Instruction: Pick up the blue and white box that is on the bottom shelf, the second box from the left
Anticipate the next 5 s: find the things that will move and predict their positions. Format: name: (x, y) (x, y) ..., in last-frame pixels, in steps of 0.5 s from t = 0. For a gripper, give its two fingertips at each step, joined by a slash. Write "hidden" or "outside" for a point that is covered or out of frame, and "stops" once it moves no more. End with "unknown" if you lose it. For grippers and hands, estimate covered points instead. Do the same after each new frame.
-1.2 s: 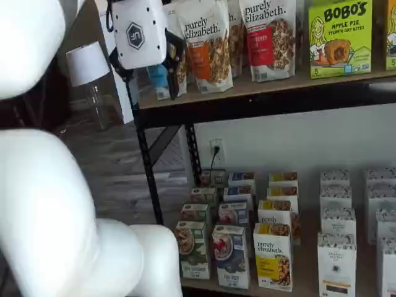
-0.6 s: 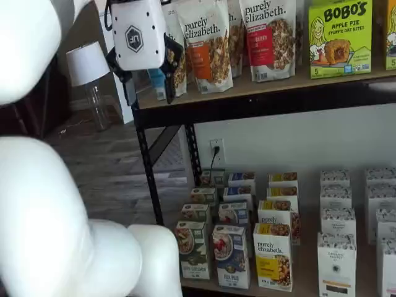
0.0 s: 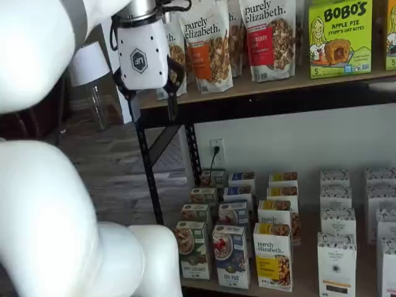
gripper: (137, 115)/(171, 114) (144, 137)/(176, 138) (155, 157)/(185, 157) (164, 173)/(192, 173) (170, 185)/(197, 185) (175, 201)/(201, 202) (181, 212)/(207, 213) (184, 220)/(209, 222) (185, 225)/(210, 227) (186, 228)/(210, 230) (186, 231)/(210, 232)

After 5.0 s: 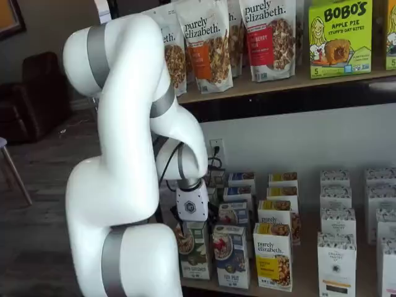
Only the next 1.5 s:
gripper: (186, 231)/(210, 232) (188, 232)/(211, 233) (196, 230)/(218, 230) (202, 230)/(224, 230)

